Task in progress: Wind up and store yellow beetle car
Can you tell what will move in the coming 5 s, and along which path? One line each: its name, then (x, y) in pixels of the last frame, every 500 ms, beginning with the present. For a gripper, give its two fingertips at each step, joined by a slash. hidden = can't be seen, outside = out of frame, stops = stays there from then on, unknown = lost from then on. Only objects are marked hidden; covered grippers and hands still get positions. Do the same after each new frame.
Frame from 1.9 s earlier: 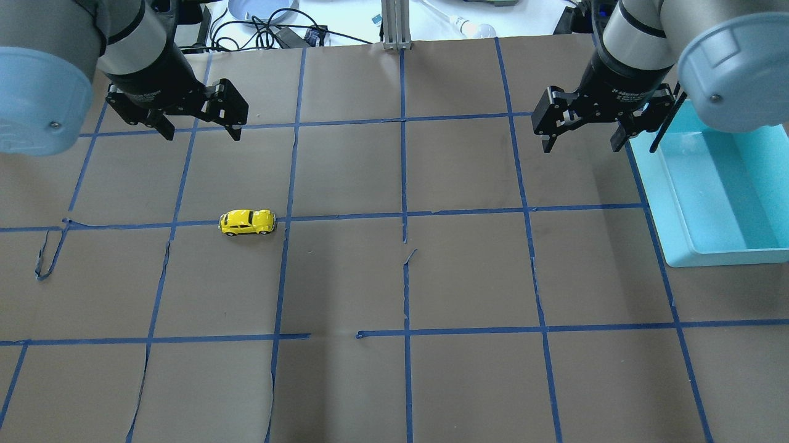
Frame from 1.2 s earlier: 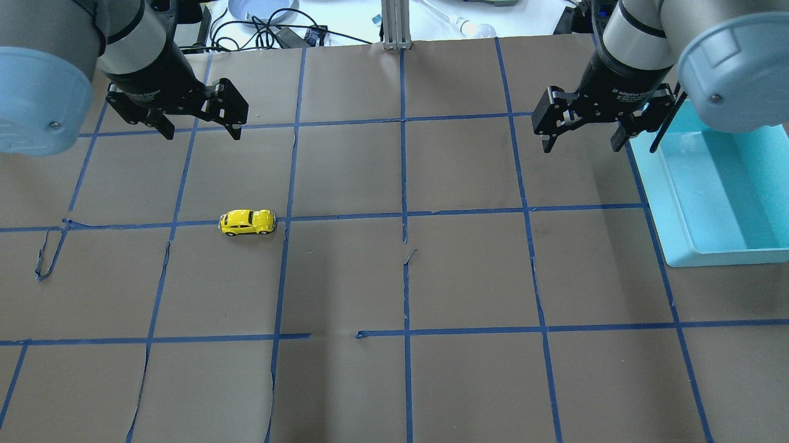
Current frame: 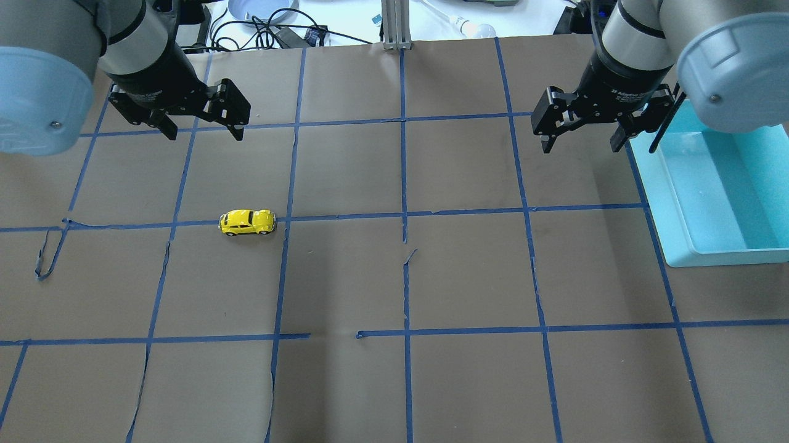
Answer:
robot's left gripper: (178, 136)/(239, 135) (177, 136)/(238, 135) (176, 136)/(237, 135) (176, 136)/(237, 135) (177, 136)/(238, 136) (177, 136)/(238, 135) (177, 136)/(238, 135) (177, 136)/(238, 136) (183, 150)/(240, 157) (209, 155)/(249, 179) (224, 154)/(238, 191)

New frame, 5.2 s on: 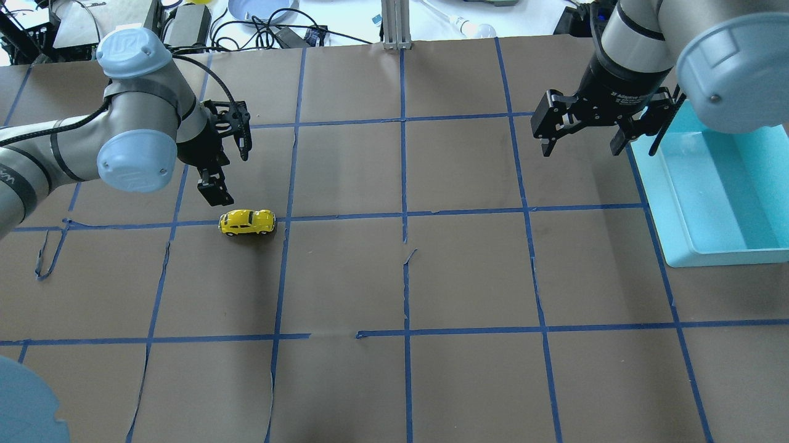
yellow beetle toy car: (248, 223) (248, 223) (248, 223) (248, 223) (248, 223) (248, 223) (248, 223) (248, 222) (243, 220) (228, 221) (210, 222)
robot's left gripper: (224, 162)/(229, 198) (236, 185)/(232, 221) (239, 191)/(233, 223) (241, 192)/(238, 223) (245, 199)/(242, 230) (242, 195)/(239, 225) (244, 201)/(241, 231) (246, 208)/(243, 231) (244, 210)/(241, 228) (228, 211)/(226, 229) (206, 213)/(204, 231)

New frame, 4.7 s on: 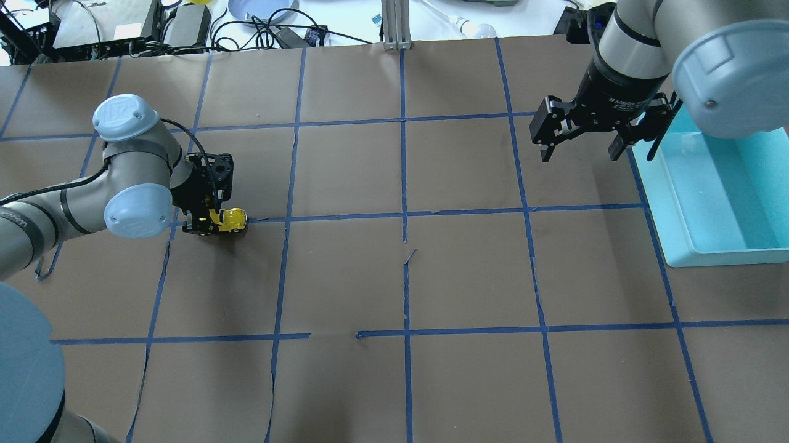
yellow beetle toy car: (218, 221) (205, 223) (192, 225) (204, 224) (216, 223) (289, 217) (405, 206) (583, 191) (609, 188) stops
robot's left gripper: (220, 212)/(218, 229) (199, 214)/(197, 232) (190, 216)/(188, 233) (186, 216)/(183, 233) (183, 210)/(179, 236) (180, 204)/(177, 238) (188, 179)/(192, 214) (208, 138)/(229, 166) (200, 122)/(247, 129) (173, 125)/(230, 120) (168, 129)/(231, 122)
robot's right gripper: (547, 156)/(610, 155) (547, 156)/(610, 155) (547, 156)/(610, 155) (547, 156)/(610, 155) (547, 156)/(610, 155) (547, 156)/(610, 155) (547, 156)/(610, 155) (550, 152)/(611, 147) (556, 144)/(607, 123) (586, 155)/(607, 117) (622, 163)/(625, 124)

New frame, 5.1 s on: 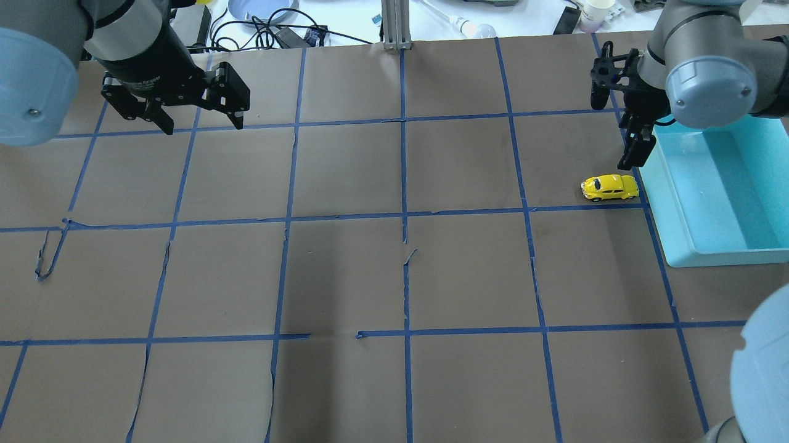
yellow beetle toy car: (609, 188) (609, 188) (609, 188) (610, 189) (612, 189) (616, 165) (622, 126) (710, 122) (732, 159) (720, 183) (706, 198)
robot's left gripper: (173, 129)/(237, 123) (174, 128)/(239, 123) (160, 123)/(225, 116) stops
robot's right gripper: (624, 165)/(626, 127) (615, 185)/(614, 149) (611, 202)/(607, 166) (608, 206)/(604, 172) (607, 200)/(605, 181) (598, 178)/(596, 159) (612, 135)/(610, 116) (711, 127)/(706, 108) (732, 163)/(725, 145) (719, 189)/(713, 172) (721, 192)/(713, 170)

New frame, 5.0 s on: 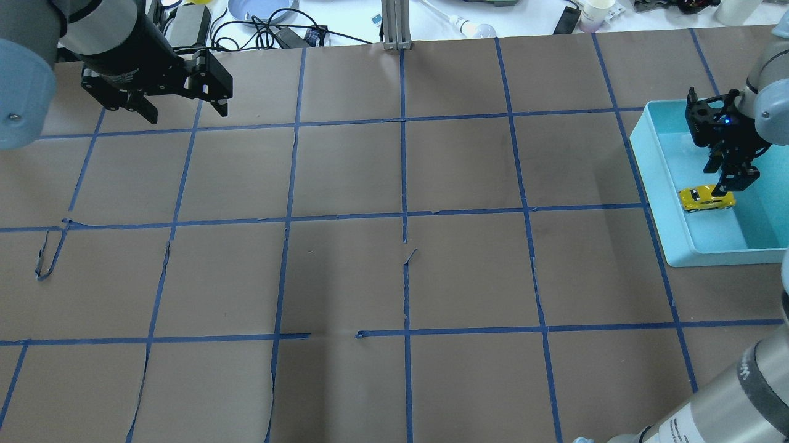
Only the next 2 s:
robot's right gripper: (719, 193)/(712, 172) (752, 174)/(752, 135) (720, 167)/(761, 141) (619, 142)/(684, 145) (571, 143)/(637, 151)

